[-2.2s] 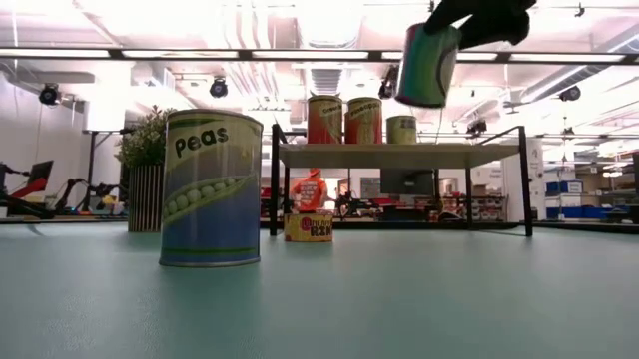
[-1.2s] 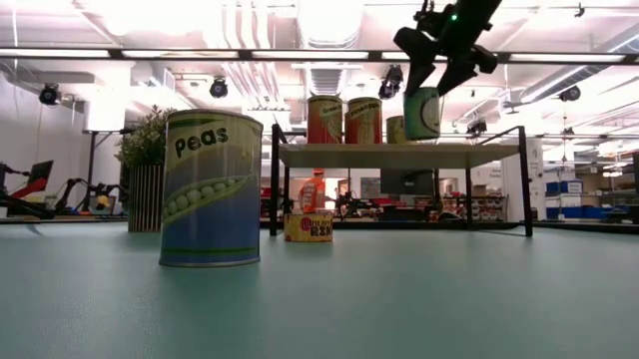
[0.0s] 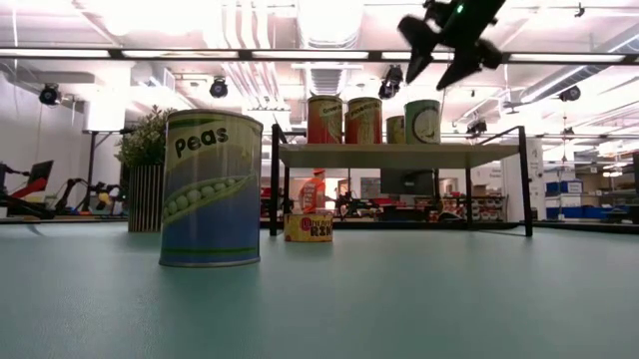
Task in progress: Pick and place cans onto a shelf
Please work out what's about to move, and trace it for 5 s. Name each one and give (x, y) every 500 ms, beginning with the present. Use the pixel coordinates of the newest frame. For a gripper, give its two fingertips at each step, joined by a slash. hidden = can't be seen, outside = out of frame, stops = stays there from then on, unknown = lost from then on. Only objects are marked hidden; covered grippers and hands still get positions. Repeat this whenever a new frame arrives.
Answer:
robot's right gripper: (408, 83)/(435, 89) (456, 77)/(475, 81) (453, 107)/(455, 108) (438, 111)/(438, 111) (414, 117)/(414, 117) (433, 67)/(433, 67) (443, 111)/(443, 111) (438, 108)/(438, 108) (433, 104)/(433, 104) (423, 110)/(423, 110) (417, 109)/(417, 109)

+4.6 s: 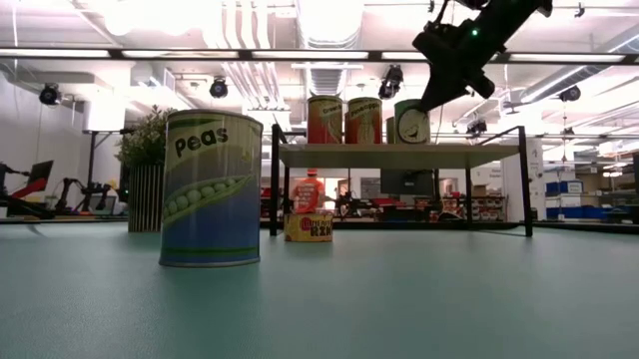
robot's right gripper: (420, 110)/(420, 110) (417, 110)/(417, 110) (416, 109)/(416, 109) (441, 98)/(441, 98) (435, 112)/(435, 112) (431, 111)/(431, 111) (428, 55)/(428, 55) (445, 46)/(445, 46) (469, 55)/(469, 55) outside outside

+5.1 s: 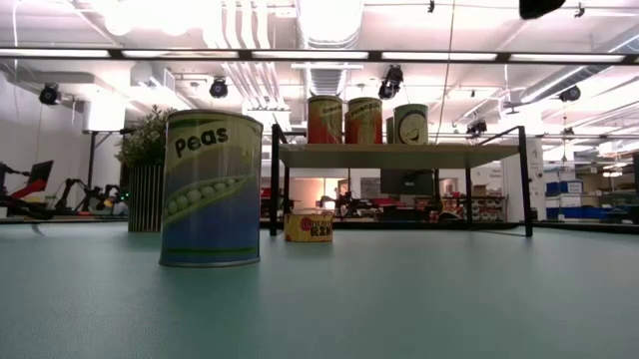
blue peas can: (212, 188) (212, 188) (212, 188) (212, 188) (212, 188) (212, 188) (212, 188) (212, 181) (213, 174) (266, 104) (324, 42)
robot's left gripper: outside (244, 50)/(227, 33) (250, 24)/(241, 9) (237, 62)/(237, 42) (227, 81)/(223, 58) (224, 99)/(216, 82) (219, 102)/(206, 80) (218, 148)/(203, 139) (220, 136)/(208, 125) (261, 41)/(258, 4) (306, 19)/outside

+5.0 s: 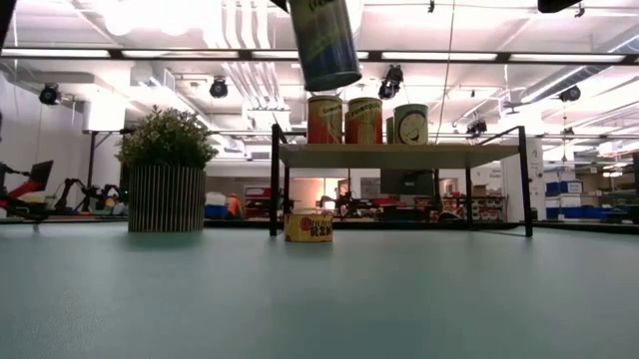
blue peas can: (324, 42) (327, 66) (338, 81) (355, 90) (358, 107) (360, 106) (355, 112) stops
robot's left gripper: (306, 19)/outside (305, 59)/(329, 48) (317, 65)/(342, 53) (337, 72)/(364, 59) (339, 89)/(367, 81) (340, 88)/(369, 80) (340, 88)/(372, 78) (336, 80)/(367, 75) (361, 9)/(385, 6) (310, 32)/(318, 43) (282, 7)/(286, 4)
robot's right gripper: outside outside outside outside outside outside outside outside outside (454, 34)/(454, 34) (418, 42)/(418, 42)

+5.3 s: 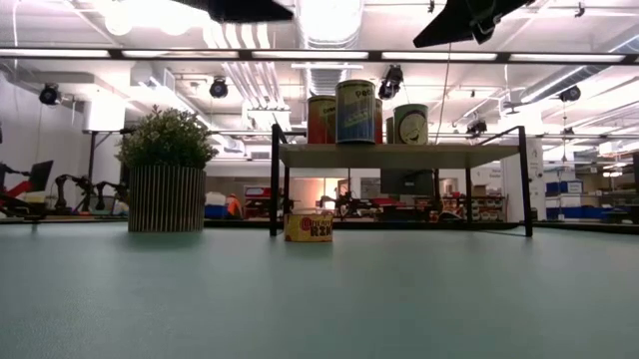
blue peas can: (355, 112) (355, 112) (355, 112) (362, 113) (367, 114) stops
robot's left gripper: (292, 13)/(291, 11) (315, 69)/(315, 69) (327, 92)/(328, 92) (345, 105)/(345, 105) (351, 107)/(351, 107) (351, 104)/(351, 104) (352, 108)/(352, 108) (351, 109)/(351, 109) (327, 85)/(327, 85) (302, 97)/(302, 97) (291, 59)/(291, 59)
robot's right gripper: (415, 45)/(415, 45) (404, 41)/(404, 41) (390, 75)/(390, 75) (392, 83)/(392, 83) (395, 88)/(395, 88) (395, 89)/(395, 89) (396, 89)/(396, 89) (396, 89)/(396, 89) (406, 65)/(406, 65) (401, 34)/(401, 34) (386, 22)/(386, 22)

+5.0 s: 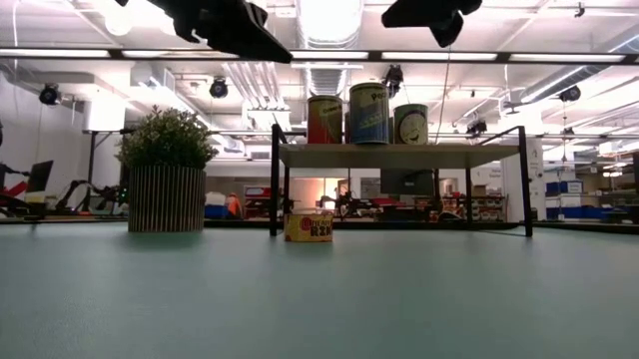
short yellow can: (309, 227) (309, 227) (309, 227) (309, 227) (309, 227) (309, 227) (309, 227) (309, 225) (305, 217) (293, 221) (293, 227)
robot's left gripper: (291, 59)/(291, 59) (285, 59)/(285, 59) (290, 58)/(290, 58) (291, 56)/(291, 56) (291, 57)/(291, 57) (276, 31)/(276, 31) (269, 12)/(269, 12) (269, 11)/(269, 11) (269, 11)/(269, 11) (269, 10)/(269, 10) (262, 43)/(262, 43)
robot's right gripper: (386, 22)/(386, 22) (366, 70)/(366, 70) (359, 120)/(359, 120) (330, 170)/(331, 170) (311, 180)/(324, 178) (323, 182)/(341, 182) (324, 197)/(341, 195) (305, 206)/(326, 203) (298, 235)/(322, 230) (291, 233)/(315, 227) (285, 196)/(306, 191)

